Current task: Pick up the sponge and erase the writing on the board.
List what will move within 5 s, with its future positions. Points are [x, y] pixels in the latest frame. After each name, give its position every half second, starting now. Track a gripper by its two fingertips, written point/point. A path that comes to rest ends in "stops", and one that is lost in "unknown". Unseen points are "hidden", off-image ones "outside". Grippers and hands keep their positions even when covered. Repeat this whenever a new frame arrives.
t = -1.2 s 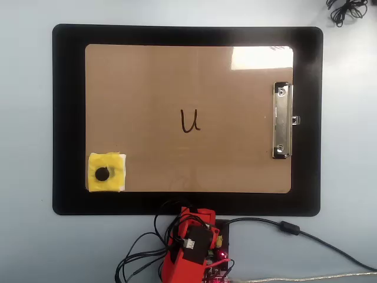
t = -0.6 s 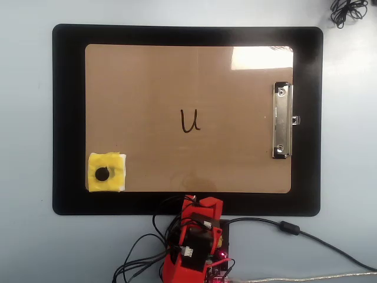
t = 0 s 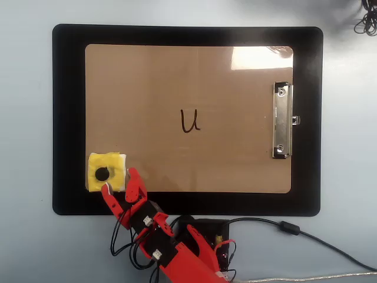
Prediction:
yellow sponge with black knob: [107, 172] [107, 172] [107, 172] [107, 172] [107, 148] [160, 135] [200, 117] [199, 109] [193, 134] [187, 145] [180, 146]
red robot gripper: [106, 184]/[130, 169] [91, 182]/[111, 162] [91, 176]/[110, 157] [94, 173]/[105, 160] [94, 147]/[108, 137] [150, 129]/[166, 126] [193, 108]/[209, 110] [194, 99]/[208, 101] [189, 121]/[201, 123] [183, 131]/[193, 131] [175, 131]/[185, 131]

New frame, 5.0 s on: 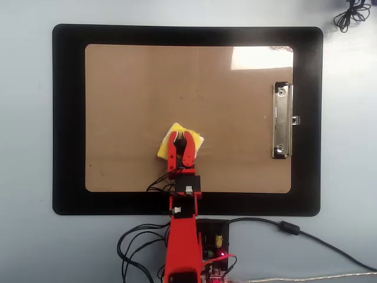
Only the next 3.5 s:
yellow sponge with black knob: [180, 146] [176, 115] [120, 156] [105, 165] stops
red robot gripper: [175, 131]/[185, 131] [170, 101]/[180, 101] [108, 144]/[118, 139] [88, 154]/[100, 147] [82, 156]/[97, 147] [99, 163]/[125, 152] [173, 188]/[189, 188] [187, 204]/[195, 205]

